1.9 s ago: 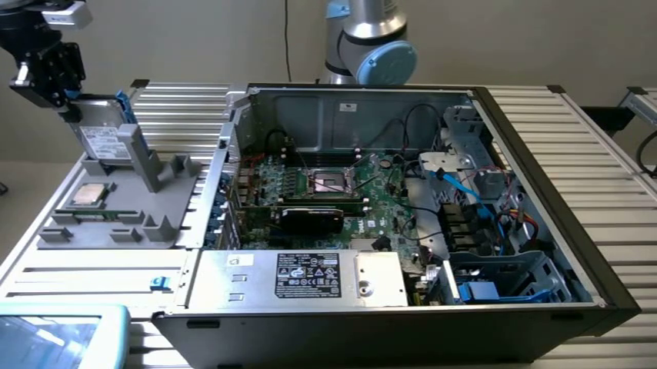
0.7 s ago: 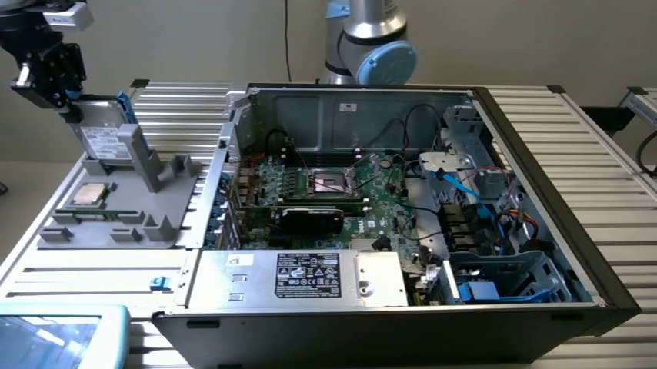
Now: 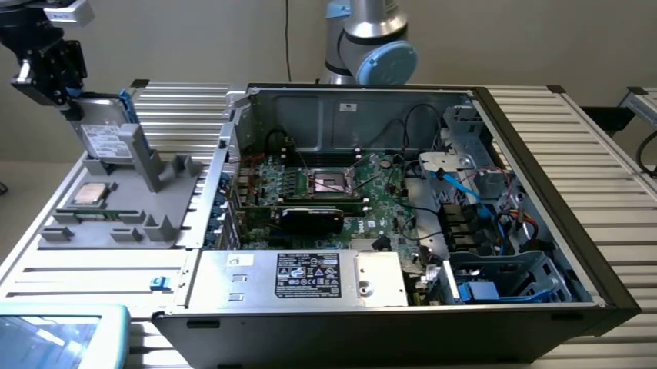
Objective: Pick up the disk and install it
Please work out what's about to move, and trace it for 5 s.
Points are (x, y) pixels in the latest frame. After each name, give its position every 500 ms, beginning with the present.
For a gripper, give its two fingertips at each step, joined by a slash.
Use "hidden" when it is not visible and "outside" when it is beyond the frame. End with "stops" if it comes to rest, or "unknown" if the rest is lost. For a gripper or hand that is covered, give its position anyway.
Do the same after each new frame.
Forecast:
gripper: (73, 123)/(81, 113) (74, 123)/(82, 113) (73, 126)/(83, 113) (71, 129)/(85, 109) (70, 130)/(86, 108) (70, 131)/(86, 109) (72, 133)/(88, 112) stops

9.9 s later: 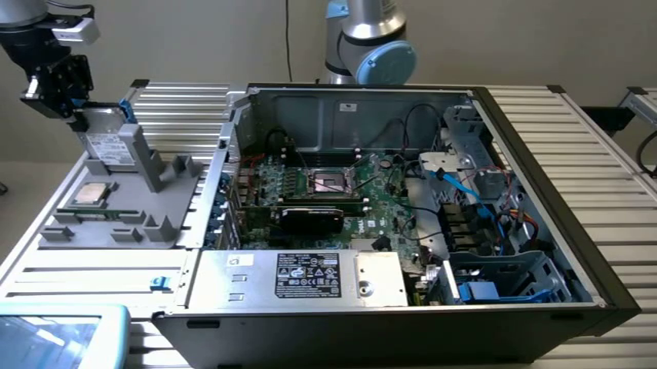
hard disk in blue caddy: (110, 138) (110, 138) (110, 138) (110, 138) (109, 137) (109, 135) (108, 133) (108, 132) (106, 128) (105, 123) (103, 119)
gripper: (79, 134)/(86, 124) (79, 134)/(87, 124) (79, 134)/(87, 124) (79, 134)/(87, 124) (78, 133)/(86, 123) (77, 131)/(85, 121) (76, 128)/(84, 118) (75, 126)/(83, 116) (74, 123)/(82, 113) (73, 120)/(81, 110) (71, 116)/(79, 106)

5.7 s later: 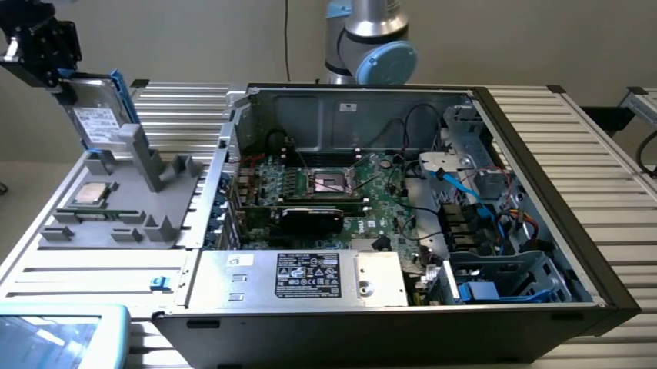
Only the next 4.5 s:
hard disk in blue caddy: (101, 113) (98, 106) (95, 99) (92, 92) (87, 81) (82, 70) (84, 66) (90, 63) (98, 61) (105, 58)
gripper: (65, 105)/(73, 96) (57, 93)/(66, 83) (54, 89)/(64, 79) (52, 85)/(61, 76) (44, 71)/(54, 62) (38, 61)/(49, 51) (42, 56)/(53, 47) (49, 54)/(59, 45) (58, 50)/(68, 41) (68, 45)/(78, 37)

